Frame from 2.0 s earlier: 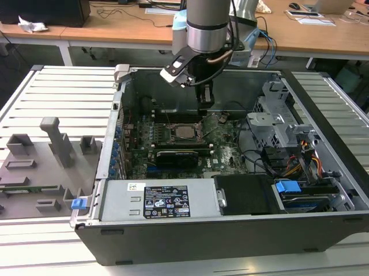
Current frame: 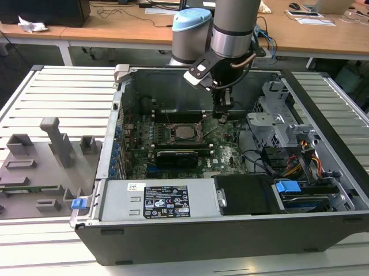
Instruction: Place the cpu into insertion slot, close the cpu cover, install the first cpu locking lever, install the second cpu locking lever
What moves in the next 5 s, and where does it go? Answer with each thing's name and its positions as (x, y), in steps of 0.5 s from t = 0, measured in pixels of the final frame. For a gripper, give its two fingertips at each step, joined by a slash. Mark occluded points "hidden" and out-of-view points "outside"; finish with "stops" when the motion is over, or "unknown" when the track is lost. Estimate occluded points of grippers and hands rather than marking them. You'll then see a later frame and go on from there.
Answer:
metal CPU socket cover: (200, 126) (200, 126) (200, 126) (200, 126) (200, 126) (200, 126) (200, 125) (199, 124) (198, 124) (196, 125) (189, 130)
gripper: (217, 118)/(217, 118) (220, 118)/(220, 118) (222, 118)/(222, 118) (224, 119)/(224, 119) (223, 121)/(223, 121) (218, 121)/(218, 121) (215, 121)/(215, 121) (214, 121)/(214, 121) (211, 122)/(211, 121) (209, 122)/(209, 122) (204, 122)/(204, 122)

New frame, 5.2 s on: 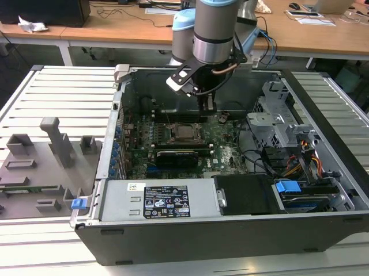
gripper: (202, 122)/(202, 122) (197, 123)/(197, 123) (193, 124)/(193, 123) (189, 124)/(188, 124) (186, 124)/(186, 124) (185, 124)/(185, 124) (184, 124)/(184, 124) (184, 124)/(184, 124) (184, 120)/(184, 120) (184, 118)/(184, 118) (184, 116)/(184, 116)

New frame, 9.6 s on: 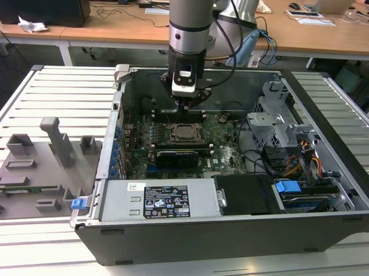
gripper: (182, 115)/(182, 115) (182, 116)/(182, 116) (182, 116)/(182, 116) (181, 116)/(181, 116) (181, 117)/(181, 117) (181, 117)/(181, 117) (180, 117)/(180, 117) (177, 117)/(177, 117) (174, 117)/(174, 117) (168, 116)/(168, 116) (164, 116)/(164, 116)

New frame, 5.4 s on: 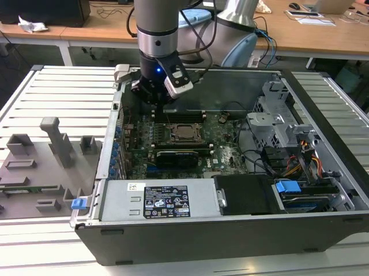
metal CPU locking lever: (167, 115) (167, 115) (167, 115) (167, 115) (168, 115) (170, 115) (179, 118) (182, 119) stops
gripper: (160, 115)/(160, 115) (157, 115)/(157, 115) (157, 113)/(156, 113) (159, 112)/(158, 112) (160, 110)/(160, 110) (164, 110)/(164, 110) (169, 111)/(169, 111) (175, 112)/(174, 112) (176, 110)/(176, 110) (180, 113)/(180, 113) (180, 115)/(180, 115)

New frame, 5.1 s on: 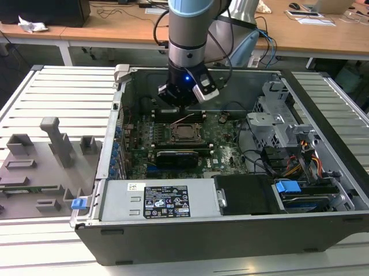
gripper: (181, 115)/(181, 115) (184, 116)/(183, 116) (186, 117)/(186, 117) (188, 118)/(188, 118) (189, 119)/(189, 119) stops

